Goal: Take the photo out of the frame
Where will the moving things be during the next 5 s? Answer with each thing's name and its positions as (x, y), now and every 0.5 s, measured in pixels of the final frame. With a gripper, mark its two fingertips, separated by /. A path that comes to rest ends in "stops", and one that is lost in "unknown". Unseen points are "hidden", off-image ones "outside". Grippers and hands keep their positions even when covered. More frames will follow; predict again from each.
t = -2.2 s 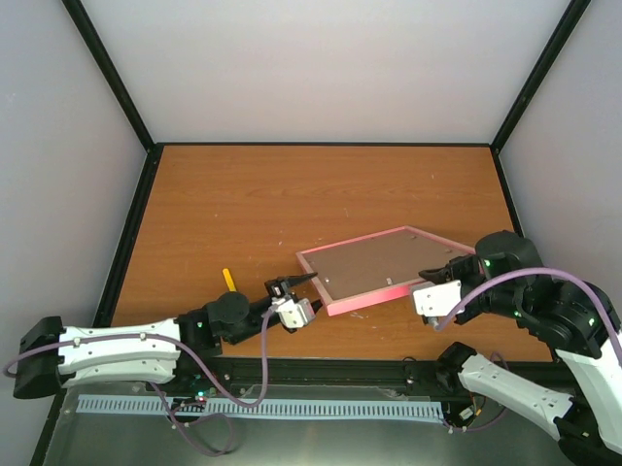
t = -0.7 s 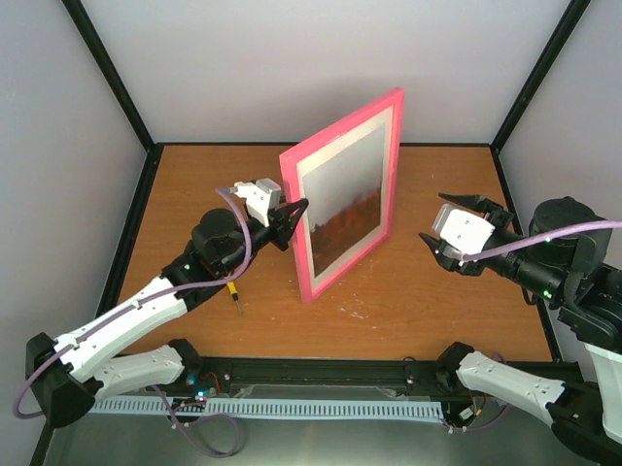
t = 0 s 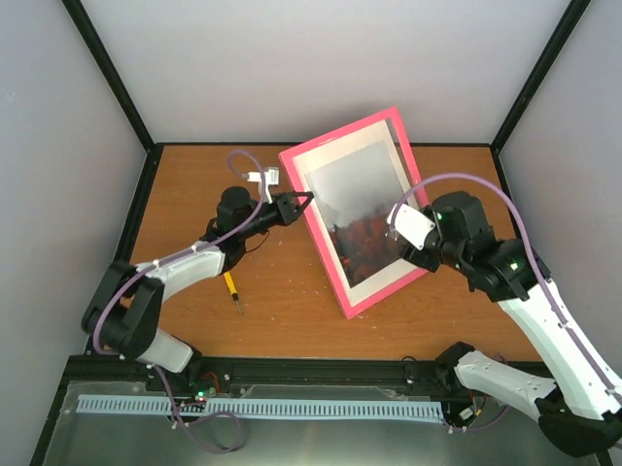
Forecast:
pink picture frame: (365, 213) (380, 227) (393, 239) (403, 242) (406, 245) (406, 246) (406, 248) (405, 249) stops
autumn forest photo: (362, 215) (378, 230) (392, 241) (402, 244) (405, 246) stops
white mat border: (362, 215) (378, 230) (392, 241) (402, 244) (405, 246) stops
clear cover sheet: (362, 215) (378, 230) (392, 241) (402, 244) (405, 246) stops
robot's left gripper: (310, 197)/(313, 196) (324, 216)/(327, 214) (335, 215)/(338, 212) (348, 217)/(352, 214) (321, 211)/(336, 204) (320, 226)/(337, 222) (324, 243)/(339, 240) (323, 236)/(338, 234) (327, 232)/(342, 230) (337, 241)/(350, 240) (340, 238)/(348, 237)
robot's right gripper: (402, 242)/(418, 215) (440, 228)/(462, 214) (447, 242)/(469, 231) (449, 245)/(470, 235) (455, 249)/(479, 242) (452, 249)/(477, 244) (449, 259)/(471, 254) (447, 281)/(471, 275) (459, 262)/(484, 259) (456, 261)/(481, 258) (453, 262)/(478, 260)

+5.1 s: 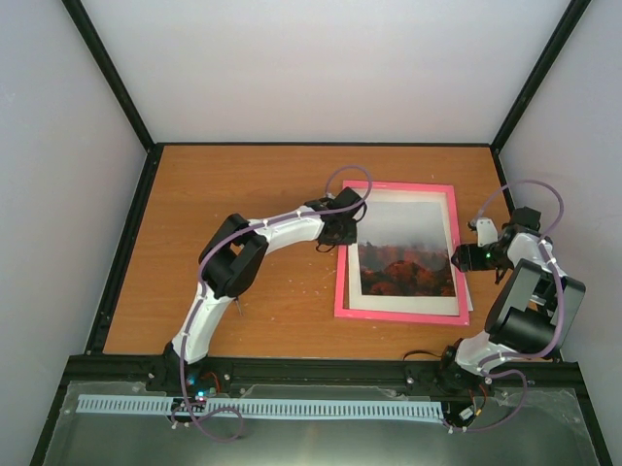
pink picture frame: (401, 251) (398, 245) (391, 229) (337, 217) (283, 204) (270, 207) (254, 208) stops
robot's left gripper: (340, 237)/(347, 237) (340, 234)/(347, 233) (326, 222)/(334, 220) (248, 213)/(255, 211) (220, 209)/(227, 206) (210, 216)/(216, 213) (197, 219)/(203, 216) (190, 222)/(204, 213) (244, 199)/(258, 196) (319, 258)/(335, 260) (331, 254)/(348, 253)
robot's right gripper: (452, 261)/(477, 259) (454, 250)/(480, 248) (453, 234)/(481, 228) (446, 235)/(472, 228) (442, 241)/(467, 235) (441, 243)/(465, 238) (441, 244)/(464, 238) (440, 246)/(463, 240) (435, 256)/(459, 250) (436, 269)/(457, 264) (436, 277)/(457, 272)

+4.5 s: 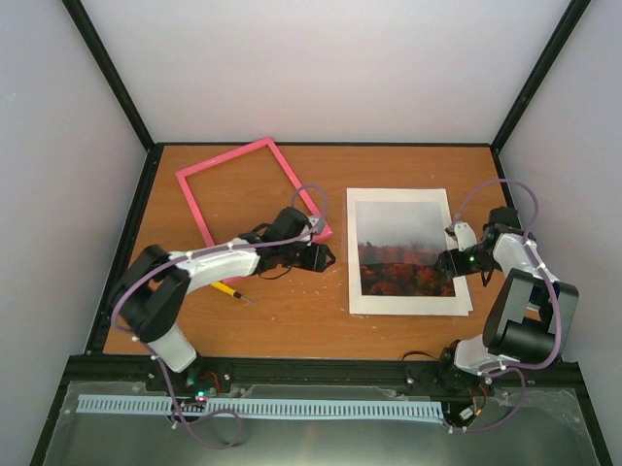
white mat border: (404, 250) (404, 250) (404, 250) (404, 249) (404, 249) (404, 249) (404, 249) (404, 249) (408, 250) (412, 250) (423, 250)
clear cover sheet: (404, 250) (404, 250) (409, 250) (413, 249) (421, 249) (451, 251) (460, 251) stops
robot's left gripper: (318, 256)/(334, 259) (331, 254)/(348, 253) (341, 252)/(355, 251) (345, 254)/(355, 252) (353, 251)/(361, 249) (388, 250)/(397, 250) (363, 242)/(378, 245) (336, 252)/(350, 251) (348, 255)/(359, 253) (353, 256)/(362, 254) (370, 251)/(379, 250)
robot's right gripper: (436, 269)/(456, 264) (436, 277)/(457, 272) (436, 276)/(456, 271) (436, 276)/(456, 271) (442, 268)/(465, 263) (444, 265)/(468, 259) (440, 265)/(462, 260) (434, 279)/(455, 275) (432, 281)/(453, 276) (432, 281)/(453, 276) (437, 267)/(459, 262)

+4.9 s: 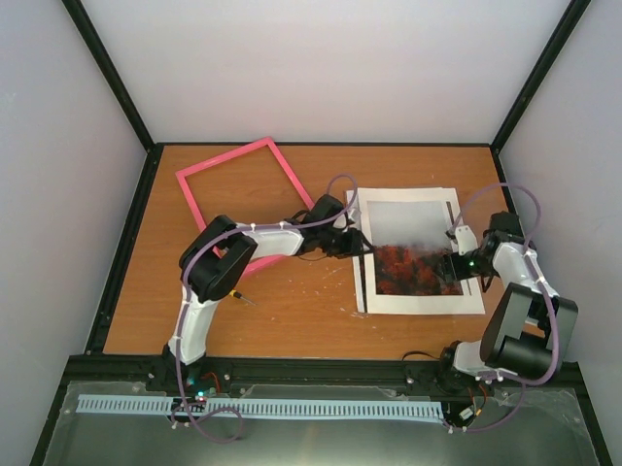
white mat border: (419, 249) (440, 251) (446, 251) stops
robot's left gripper: (365, 253)/(374, 251) (392, 257)/(401, 256) (381, 256)/(393, 257) (344, 271)/(357, 274) (319, 290)/(334, 293) (312, 277)/(333, 276) (309, 271)/(328, 268) (311, 271)/(329, 267) (327, 274)/(340, 268) (341, 276)/(351, 269) (352, 277)/(361, 270)
robot's right gripper: (435, 271)/(457, 266) (437, 265)/(460, 260) (435, 266)/(457, 260) (431, 268)/(450, 261) (396, 302)/(405, 279) (380, 317)/(380, 296) (369, 317)/(368, 298) (366, 309)/(367, 293) (366, 301)/(367, 289) (365, 296)/(367, 286) (365, 295)/(367, 286)

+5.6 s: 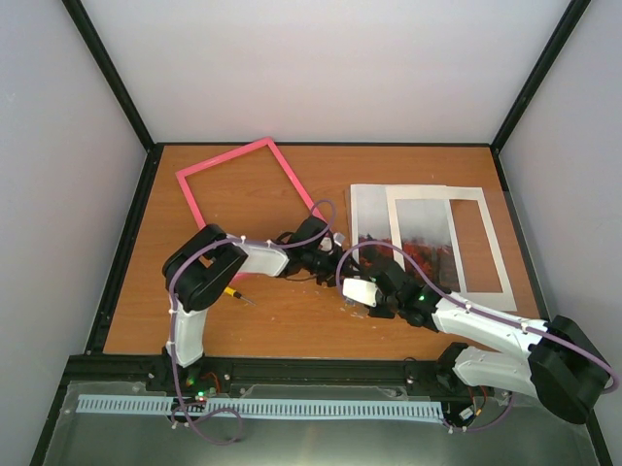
autumn forest photo: (407, 245) (410, 244) (410, 244) (408, 246) (401, 246) (380, 242) (347, 227) (290, 167) (352, 146) (389, 163) (390, 192)
robot's left gripper: (355, 281)/(364, 274) (359, 281)/(368, 274) (358, 283)/(368, 275) (364, 278)/(372, 272) (362, 265)/(362, 265) (345, 254)/(345, 254) (313, 249)/(313, 249) (290, 179)/(290, 179) (341, 126)/(341, 126) (359, 188)/(359, 188) (339, 252)/(340, 252)
robot's right gripper: (366, 293)/(367, 284) (366, 292)/(367, 284) (366, 288)/(366, 287) (363, 295)/(363, 294) (358, 299)/(362, 278) (394, 246)/(410, 232) (404, 236)/(422, 226) (404, 238)/(423, 228) (392, 234)/(407, 218) (390, 229)/(401, 209) (383, 243)/(395, 228)

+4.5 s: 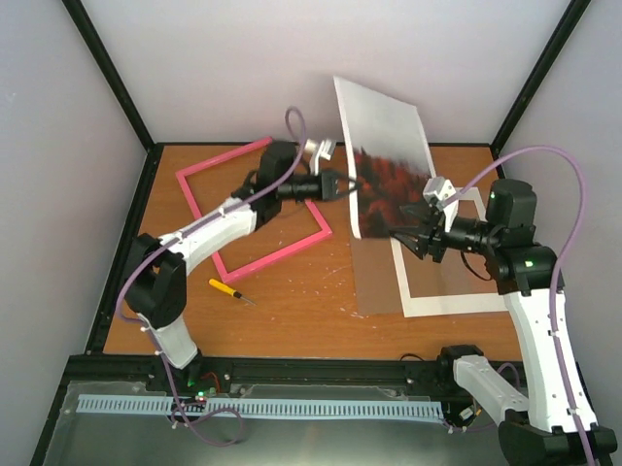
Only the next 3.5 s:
autumn forest photo: (389, 163) (390, 192) (391, 221) (391, 238) stops
robot's left gripper: (359, 185)/(359, 185) (339, 252)/(340, 252) (345, 250)/(345, 250) (346, 259)/(348, 258) (336, 261)/(344, 259) (301, 236)/(318, 236) (234, 196)/(269, 196) (209, 200)/(247, 196)
robot's right gripper: (390, 229)/(401, 208) (383, 243)/(395, 228) (383, 240)/(397, 226) (384, 239)/(397, 225) (384, 239)/(397, 225) (388, 235)/(407, 220) (401, 203)/(435, 192) (408, 198)/(445, 194)

